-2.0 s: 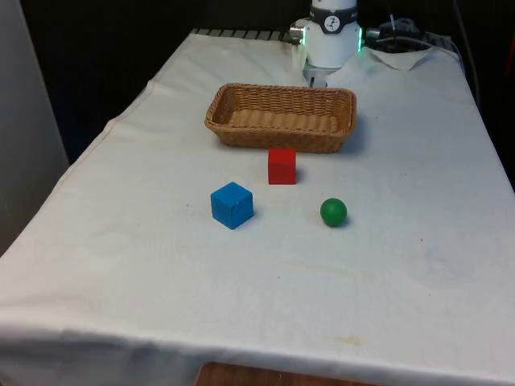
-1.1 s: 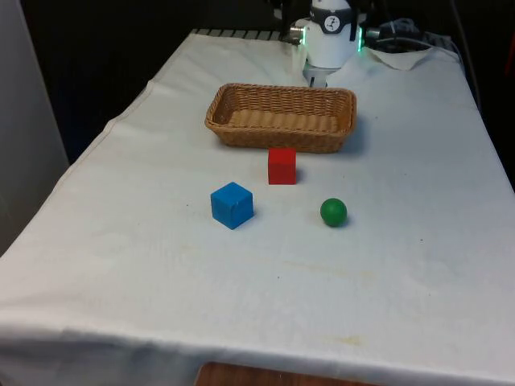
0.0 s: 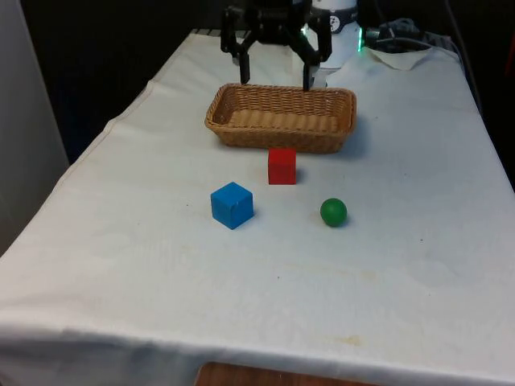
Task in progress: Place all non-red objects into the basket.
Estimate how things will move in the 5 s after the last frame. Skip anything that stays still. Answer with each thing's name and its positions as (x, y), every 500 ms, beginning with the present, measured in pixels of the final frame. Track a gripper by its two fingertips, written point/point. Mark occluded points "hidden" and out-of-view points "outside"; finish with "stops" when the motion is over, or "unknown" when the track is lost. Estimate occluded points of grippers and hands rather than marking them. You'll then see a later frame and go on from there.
blue cube: (232, 205) (232, 205) (232, 205) (232, 205) (232, 205) (232, 205) (232, 205) (232, 205) (233, 205) (233, 204) (229, 187)
robot gripper: (245, 83)/(307, 90) (224, 98)/(282, 109) (208, 114)/(263, 127) (203, 134)/(256, 148) (203, 151)/(253, 167) (207, 167)/(255, 184) (211, 181)/(257, 198) (212, 191)/(257, 210) (216, 199)/(254, 217) (219, 200)/(246, 215) (215, 182)/(242, 198)

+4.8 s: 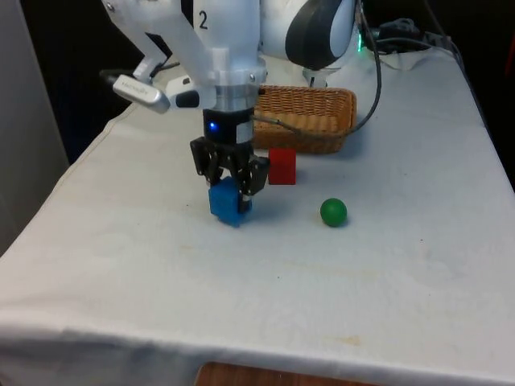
blue cube: (230, 201) (226, 166) (221, 133) (213, 105) (210, 82) (214, 71) (225, 72) (236, 77) (248, 84) (259, 93) (260, 104)
robot gripper: (216, 196)/(243, 212) (212, 161)/(239, 177) (206, 128)/(234, 144) (199, 101)/(226, 116) (196, 78)/(223, 92) (201, 67)/(227, 80) (212, 69)/(238, 82) (224, 73)/(249, 86) (236, 81)/(260, 92) (247, 89)/(271, 101) (244, 98)/(273, 108)

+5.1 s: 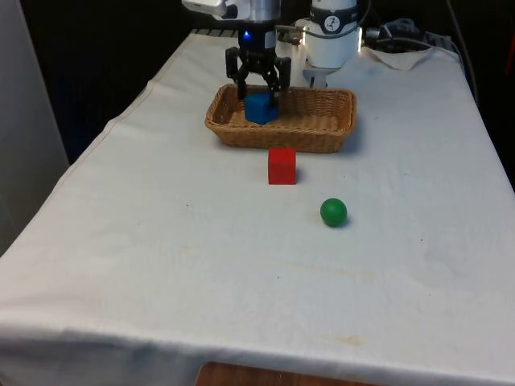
robot gripper: (241, 99)/(274, 108) (240, 96)/(278, 106) (259, 90)/(299, 96) (274, 84)/(318, 87) (287, 89)/(334, 93) (298, 98)/(348, 103) (305, 113)/(358, 119) (312, 128)/(369, 135) (305, 155)/(363, 164) (303, 180)/(360, 191) (306, 196)/(357, 206)

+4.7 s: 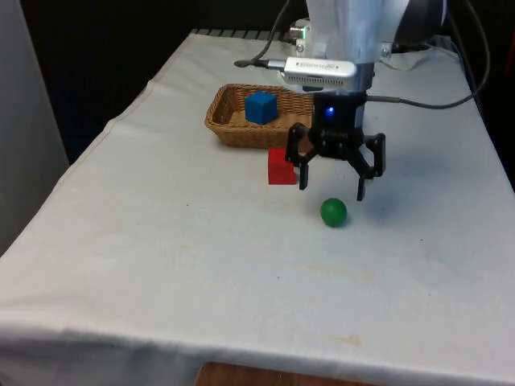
green ball: (333, 212) (334, 213) (335, 213) (336, 210) (336, 185) (334, 158) (330, 134) (326, 112) (321, 103) (316, 96) (312, 90)
robot gripper: (303, 190)/(360, 200) (308, 200)/(356, 209) (314, 210)/(352, 218) (318, 216)/(349, 222) (318, 193)/(350, 199) (316, 166)/(348, 172) (313, 142)/(345, 147) (309, 119)/(340, 124) (305, 109)/(335, 113) (301, 103)/(330, 106) (297, 97)/(325, 100)

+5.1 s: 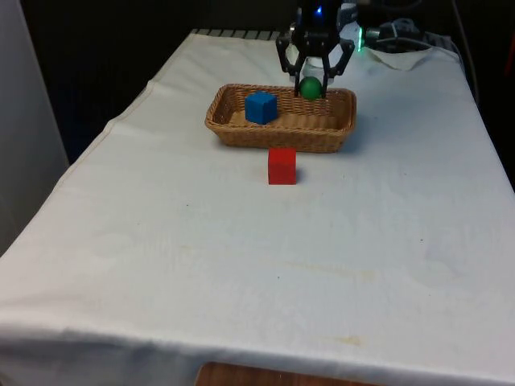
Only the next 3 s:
green ball: (311, 88) (309, 103) (307, 118) stops
robot gripper: (296, 96)/(323, 98) (291, 105)/(324, 107) (285, 113)/(324, 116) (282, 109)/(329, 111) (291, 97)/(340, 99) (307, 88)/(358, 89) (319, 84)/(372, 84)

